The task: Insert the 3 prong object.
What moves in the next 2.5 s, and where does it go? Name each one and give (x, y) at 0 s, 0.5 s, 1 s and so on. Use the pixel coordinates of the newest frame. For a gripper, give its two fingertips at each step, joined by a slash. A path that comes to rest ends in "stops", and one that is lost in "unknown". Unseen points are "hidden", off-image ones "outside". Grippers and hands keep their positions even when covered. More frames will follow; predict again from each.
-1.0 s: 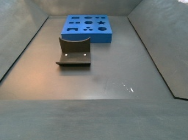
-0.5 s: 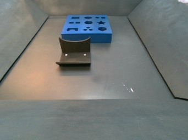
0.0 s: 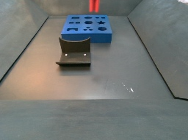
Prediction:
red three-prong peg: (94, 4) (91, 8) (89, 16) (88, 17) (88, 19) (87, 23)
robot gripper: outside (84, 7)/(98, 7) (82, 16)/(96, 15) (81, 17)/(96, 16) (81, 19)/(95, 19) (80, 24)/(94, 24)

